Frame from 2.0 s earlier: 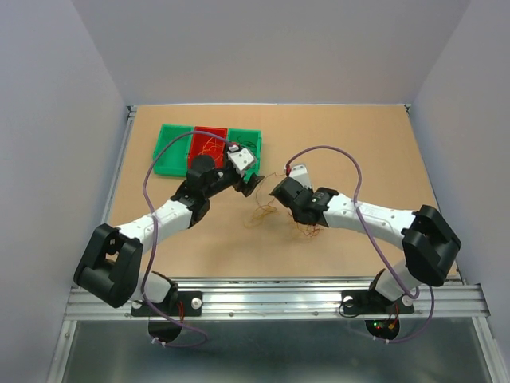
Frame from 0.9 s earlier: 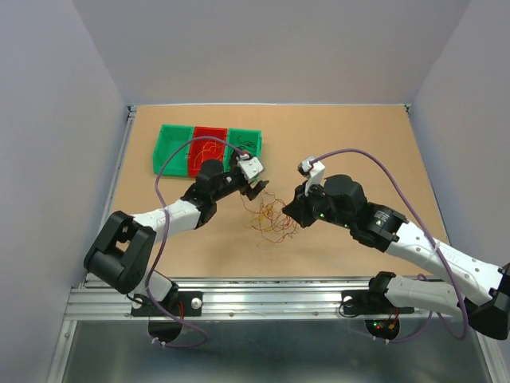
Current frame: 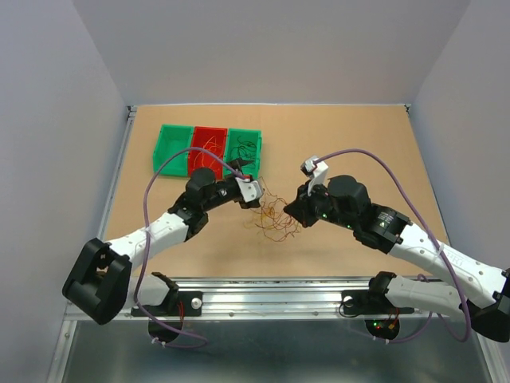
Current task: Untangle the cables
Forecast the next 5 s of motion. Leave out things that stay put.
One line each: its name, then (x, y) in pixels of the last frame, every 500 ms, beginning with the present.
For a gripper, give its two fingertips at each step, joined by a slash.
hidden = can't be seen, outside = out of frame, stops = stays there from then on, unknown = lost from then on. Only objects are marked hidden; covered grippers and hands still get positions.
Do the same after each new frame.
yellow cable: (262, 215) (262, 215) (262, 215) (262, 215) (272, 212) (308, 200) (312, 200) (315, 200) (316, 200) (301, 190) (241, 146)
yellow cable: (271, 214) (273, 215) (279, 209) (278, 210) (305, 193) (328, 191) (336, 190) (340, 189) stops
red cable: (275, 214) (277, 215) (283, 208) (281, 209) (306, 192) (331, 189) (339, 188) (343, 187) (345, 187) (342, 186) (333, 177)
red cable: (280, 220) (280, 222) (288, 215) (287, 215) (313, 195) (336, 189) (344, 188) (347, 186) (349, 186) (347, 188) (345, 185)
brown cable: (276, 214) (277, 215) (284, 208) (283, 208) (309, 189) (331, 187) (339, 186) (343, 185) (345, 185) (343, 186) (341, 182)
robot's left gripper: (254, 162)/(264, 188) (263, 180)/(267, 196) (256, 169)/(256, 169) (260, 168)/(266, 186) (260, 176)/(264, 199) (264, 188)/(268, 213) (278, 182)/(280, 207) (303, 184)/(302, 208) (306, 201)/(305, 204) (294, 201)/(294, 201) (234, 147)/(234, 147)
robot's right gripper: (283, 210)/(283, 210) (281, 213)/(281, 213) (292, 201)/(292, 201) (281, 212)/(281, 212) (334, 181)/(334, 181) (343, 180)/(343, 180) (353, 178)/(353, 178) (356, 178)/(356, 178) (358, 178)/(358, 178) stops

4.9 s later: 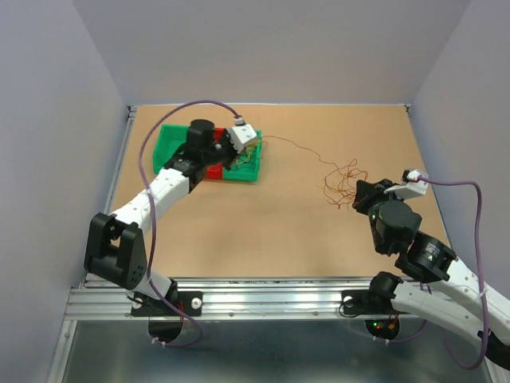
yellow cable: (252, 148) (206, 137) (191, 134) (206, 143) (209, 147) (212, 151) stops
yellow cable: (341, 187) (345, 186) (375, 196) (351, 194) (324, 197) (292, 203) (289, 203) (286, 203) (285, 201) (281, 196) (267, 191)
red cable: (335, 178) (340, 179) (379, 196) (353, 193) (326, 196) (294, 202) (290, 204) (285, 206) (283, 206) (285, 207) (269, 205)
red cable: (346, 185) (352, 185) (385, 195) (358, 194) (330, 197) (298, 204) (294, 204) (291, 204) (290, 203) (291, 208) (273, 203)
brown cable: (343, 183) (346, 183) (379, 197) (355, 193) (327, 194) (295, 199) (291, 199) (288, 199) (288, 198) (287, 203) (271, 201)
robot's left gripper: (249, 153)/(249, 153) (191, 131)/(191, 131) (185, 135)/(185, 135) (205, 145)/(205, 145) (191, 141)/(211, 148) (203, 137)/(223, 156) (258, 180)/(266, 210) (272, 194)/(276, 216) (279, 201)/(280, 202) (272, 188)/(272, 188) (252, 173)/(252, 173)
robot's right gripper: (360, 179)/(360, 179) (367, 180)/(367, 180) (385, 184)/(385, 184) (376, 184)/(376, 184) (361, 185)/(361, 185) (305, 195)/(305, 195) (297, 195)/(297, 195) (295, 194)/(295, 194) (294, 193)/(294, 193) (307, 185)/(310, 185) (317, 183)/(336, 183)

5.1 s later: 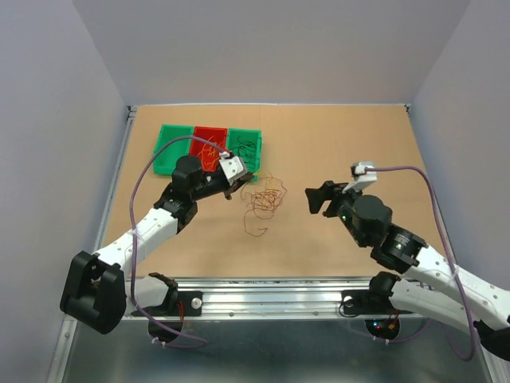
yellow cable: (263, 190) (266, 195) (268, 200) (246, 158) (219, 109) (196, 91) (197, 99) (249, 153) (269, 187) (264, 184) (215, 144)
red cable: (264, 204) (266, 211) (265, 218) (263, 198) (258, 173) (256, 172) (238, 182) (241, 196) (252, 224) (250, 222) (252, 207)
red cable: (267, 201) (269, 208) (269, 214) (269, 191) (268, 164) (280, 154) (296, 157) (251, 186) (264, 235) (264, 232) (281, 213)
brown cable: (266, 199) (267, 206) (266, 212) (257, 176) (247, 135) (233, 121) (234, 135) (248, 184) (267, 219) (261, 216) (247, 174)
robot's left gripper: (254, 175)/(254, 175) (258, 186)/(258, 186) (261, 188)/(261, 188) (252, 163)/(252, 163) (219, 84)/(219, 84) (151, 78)/(151, 78) (171, 84)/(171, 84) (235, 130)/(235, 130) (259, 171)/(259, 171) (259, 172)/(259, 172) (208, 117)/(208, 117)
robot's right gripper: (306, 189)/(326, 187) (274, 214)/(293, 202) (267, 213)/(278, 203) (273, 207)/(274, 206) (282, 195)/(282, 195) (347, 179)/(347, 179) (354, 184)/(356, 184) (288, 204)/(311, 191) (271, 224)/(285, 201) (263, 230)/(267, 220) (280, 200)/(280, 200)

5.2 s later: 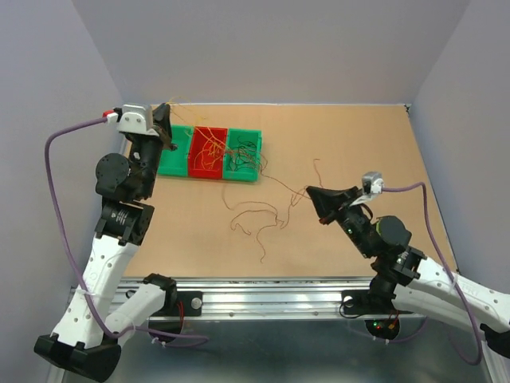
yellow cable: (196, 128) (179, 111) (203, 128) (247, 164) (257, 176) (255, 167) (214, 134) (176, 110) (190, 123) (205, 142) (213, 153)
red cable: (253, 201) (287, 213) (281, 218) (251, 218) (257, 227) (260, 225) (272, 215) (280, 208) stops
red cable: (288, 206) (316, 190) (300, 192) (260, 217) (260, 237) (262, 236) (293, 196) (338, 182) (330, 205) (325, 208) (326, 211)
brown cable: (241, 157) (251, 159) (251, 181) (248, 212) (256, 226) (260, 224) (253, 177) (238, 155) (237, 186) stops
robot's left gripper: (167, 104)/(167, 104) (137, 97)/(137, 97) (190, 109)/(190, 109) (234, 156)/(234, 156) (249, 159)/(249, 159) (252, 160)/(252, 160) (189, 107)/(189, 107) (139, 99)/(139, 99) (159, 104)/(159, 104) (190, 123)/(190, 123) (198, 139)/(198, 139)
robot's right gripper: (307, 186)/(307, 186) (368, 186)/(368, 186) (320, 191)/(338, 191) (270, 228)/(286, 207) (266, 239)/(274, 213) (265, 227)/(267, 221) (325, 181)/(325, 181) (373, 187)/(373, 187) (349, 190)/(349, 190) (345, 190)/(345, 190) (343, 191)/(343, 191)

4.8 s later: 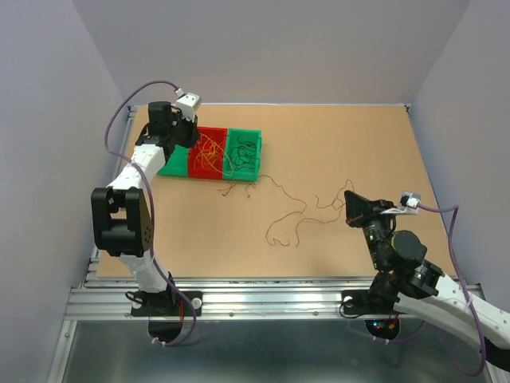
green and red three-compartment bin: (208, 152) (208, 152) (208, 152) (208, 152) (208, 152) (210, 151) (233, 157) (260, 165) stops
yellow cable: (212, 151) (212, 151) (212, 151) (212, 151) (212, 151) (213, 152) (233, 159) (257, 165) stops
yellow cable: (212, 152) (214, 154) (206, 148) (207, 149) (208, 151) (210, 153) (232, 161) (255, 166) stops
red cable: (280, 208) (280, 208) (280, 208) (280, 208) (280, 208) (280, 208) (279, 213) (275, 220) stops
red cable: (326, 211) (325, 211) (325, 211) (325, 211) (325, 211) (325, 212) (323, 213) (317, 216) (307, 220) (298, 224) (301, 225)
brown cable: (237, 186) (237, 186) (237, 186) (237, 186) (237, 186) (237, 185) (241, 190) (244, 198) stops
robot's left gripper: (199, 136)/(199, 136) (201, 135)/(201, 135) (181, 126)/(181, 126) (189, 126)/(189, 126) (209, 144)/(209, 144) (212, 153)/(212, 153) (244, 150)/(248, 152) (237, 135)/(256, 146) (223, 136)/(243, 147) (192, 130)/(213, 136) (209, 139)/(215, 141)
robot's right gripper: (344, 191)/(344, 191) (343, 191)/(343, 191) (341, 191)/(341, 191) (341, 191)/(341, 191) (341, 191)/(341, 191) (341, 191)/(341, 191) (338, 192)/(338, 192) (331, 190)/(331, 190) (313, 192)/(313, 192) (280, 204)/(280, 204) (280, 198)/(280, 198)

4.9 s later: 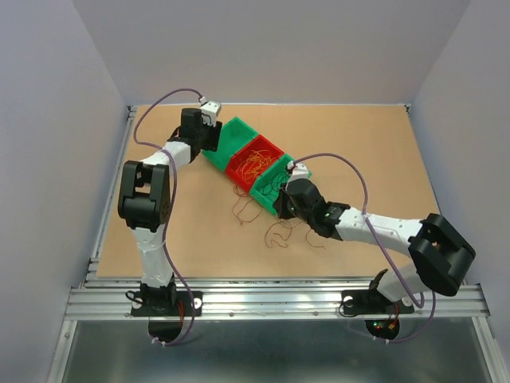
green and red three-compartment bin: (255, 164) (266, 160) stops
yellow cable: (255, 164) (266, 160) (270, 161) stops
yellow cable: (253, 164) (265, 160) (269, 161) stops
red cable: (297, 227) (314, 219) stops
brown cable: (242, 197) (253, 194) (258, 196) (259, 197) (260, 197) (262, 196) (244, 165) (235, 137) (234, 144) (236, 157) (237, 163)
robot's left gripper: (206, 138)/(217, 142) (214, 146)/(218, 148) (204, 151)/(223, 158) (250, 168)/(264, 190) (253, 186)/(261, 205) (257, 196)/(257, 196) (227, 159)/(227, 159) (228, 144)/(228, 144) (230, 142)/(230, 142) (224, 146)/(235, 151) (240, 157)/(254, 174)
robot's right gripper: (274, 203)/(274, 203) (302, 183)/(302, 183) (303, 181)/(303, 181) (304, 178)/(304, 178) (307, 183)/(307, 183) (307, 184)/(307, 184) (307, 184)/(307, 184) (306, 186)/(306, 186) stops

